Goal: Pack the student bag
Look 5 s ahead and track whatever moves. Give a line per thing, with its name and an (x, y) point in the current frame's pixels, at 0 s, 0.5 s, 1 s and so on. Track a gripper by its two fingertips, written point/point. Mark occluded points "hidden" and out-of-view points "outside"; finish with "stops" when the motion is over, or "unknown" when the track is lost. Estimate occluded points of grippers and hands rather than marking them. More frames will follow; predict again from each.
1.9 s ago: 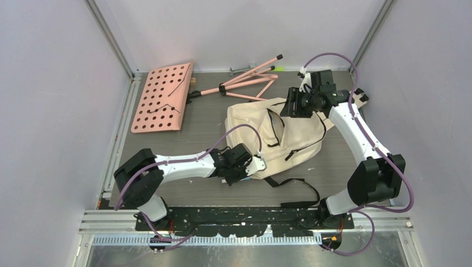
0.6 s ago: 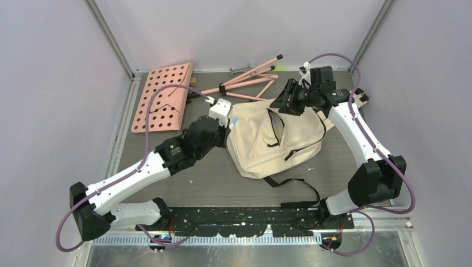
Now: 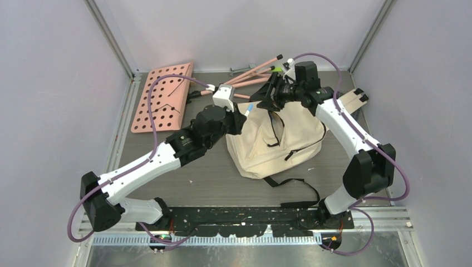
white marker with blue cap: (245, 117) (246, 115) (248, 105) (270, 107) (282, 116) (276, 120) (273, 125) (274, 126) (274, 125) hidden hidden
robot's left gripper: (243, 116)/(245, 117) (245, 114)/(247, 115) (246, 108)/(248, 108) (228, 107)/(245, 105) (221, 129)/(235, 125) (227, 139)/(235, 137) (228, 138)/(235, 138) (226, 134)/(235, 135) (257, 130)/(264, 137) (269, 141)/(273, 148) (268, 145)/(271, 149)
robot's right gripper: (251, 98)/(257, 105) (246, 100)/(251, 105) (247, 101)/(247, 101) (275, 95)/(276, 96) (285, 105)/(286, 105) (276, 111)/(277, 111) (270, 123)/(272, 124) (267, 122)/(275, 124) (278, 111)/(289, 113) (289, 128)/(300, 130) (289, 129)/(301, 131)

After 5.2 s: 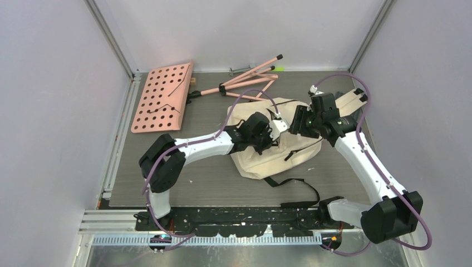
robot's left gripper: (269, 146)/(269, 146) (272, 134)/(273, 134) (270, 127)/(271, 128) (269, 126)/(269, 126) (272, 115)/(272, 115) (265, 100)/(266, 100) (260, 99)/(261, 99) (258, 98)/(263, 99) (232, 85)/(252, 90) (171, 105)/(194, 102) (137, 126)/(162, 116)
robot's right gripper: (289, 130)/(301, 132) (284, 141)/(295, 143) (274, 140)/(285, 139) (279, 139)/(279, 139) (281, 139)/(281, 139) (282, 142)/(282, 142) (283, 142)/(283, 142) (282, 140)/(285, 140) (283, 127)/(302, 127) (324, 111)/(343, 119) (328, 124)/(348, 132)

